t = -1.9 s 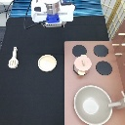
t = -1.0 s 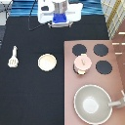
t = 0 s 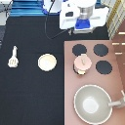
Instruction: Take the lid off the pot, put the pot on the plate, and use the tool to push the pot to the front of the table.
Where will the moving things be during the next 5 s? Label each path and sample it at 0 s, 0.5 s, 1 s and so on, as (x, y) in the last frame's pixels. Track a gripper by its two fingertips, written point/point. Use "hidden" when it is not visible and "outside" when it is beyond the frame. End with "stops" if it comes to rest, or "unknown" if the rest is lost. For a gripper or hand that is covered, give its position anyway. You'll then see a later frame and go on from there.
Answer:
pink pot lid: (83, 63) (83, 63) (83, 63) (83, 63) (83, 63) (83, 63) (83, 63) (84, 63) (84, 58) (84, 51) (82, 47)
gripper: (73, 34)/(89, 33) (81, 43)/(97, 42) (80, 57)/(96, 55) (78, 60)/(93, 60) (78, 62)/(92, 62) (78, 62)/(92, 62) (81, 62)/(89, 62) (84, 63)/(85, 63) (86, 59)/(88, 59) (85, 49)/(86, 49) (81, 45)/(83, 45)

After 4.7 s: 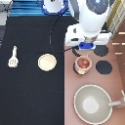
pink pot lid: (84, 48) (81, 46) (80, 44) (80, 45) (80, 49) (79, 50) stops
gripper: (83, 47)/(85, 47) (80, 45)/(82, 45) (79, 44)/(80, 44) (80, 44)/(81, 44) (79, 50)/(80, 49) (77, 49)/(82, 49) (74, 43)/(87, 42) (76, 41)/(90, 40) (75, 44)/(91, 43) (70, 52)/(85, 52) (67, 59)/(82, 59)

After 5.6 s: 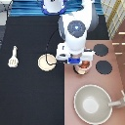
pink pot with cream handles: (83, 65) (83, 65) (83, 65) (83, 62) (83, 63) (80, 64) (71, 63) (62, 62) (53, 60) (47, 58) (46, 57)
gripper: (67, 62)/(81, 62) (67, 63)/(80, 63) (70, 63)/(80, 64) (74, 63)/(77, 63) (75, 64)/(77, 64) (70, 64)/(72, 64) (63, 61)/(65, 61) (55, 59)/(57, 59) (44, 59)/(46, 59) (35, 57)/(38, 57) (39, 56)/(41, 56)

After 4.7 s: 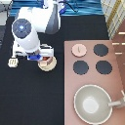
pink pot with cream handles: (45, 57) (47, 57) (48, 58) (47, 59) (47, 60) stops
gripper: (36, 57)/(38, 57) (40, 56)/(42, 56) (40, 58)/(42, 58) (40, 59)/(42, 59) (39, 61)/(41, 61) (40, 61)/(41, 61) (36, 56)/(45, 56) (26, 48)/(40, 48) (13, 42)/(27, 43) (0, 39)/(15, 40) outside/(12, 42)

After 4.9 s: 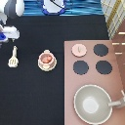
cream slotted spatula: (14, 58) (14, 58) (14, 58) (14, 58) (14, 58) (13, 58) (13, 58) (13, 56) (14, 48) (18, 39) (27, 35)
gripper: outside/(12, 41) (2, 45)/(15, 46) (6, 48)/(19, 48) (8, 50)/(20, 50) (8, 51)/(19, 51) (9, 51)/(19, 51) (13, 52)/(16, 52) (14, 51)/(16, 51) (14, 41)/(17, 41) (18, 33)/(21, 33) (28, 30)/(31, 29)

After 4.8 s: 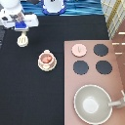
pink pot with cream handles: (47, 60) (47, 60) (47, 60) (47, 60) (47, 60) (46, 62) (46, 65) (46, 68) (46, 70) stops
round cream plate: (47, 62) (47, 62) (47, 62) (47, 62) (47, 62) (47, 64) (47, 67) (47, 70) (47, 72) stops
cream slotted spatula: (23, 36) (32, 34) (41, 33) (48, 33) (48, 38) (47, 44) (46, 48) (46, 51) (46, 52) (48, 45) (48, 44)
gripper: (23, 31)/(26, 31) (34, 28)/(37, 27) (43, 25)/(46, 25) (47, 28)/(49, 27) (47, 33)/(49, 33) (46, 41)/(48, 41) (45, 47)/(48, 46) (44, 49)/(47, 49) (44, 46)/(47, 46) (46, 37)/(48, 37) (47, 38)/(50, 38)

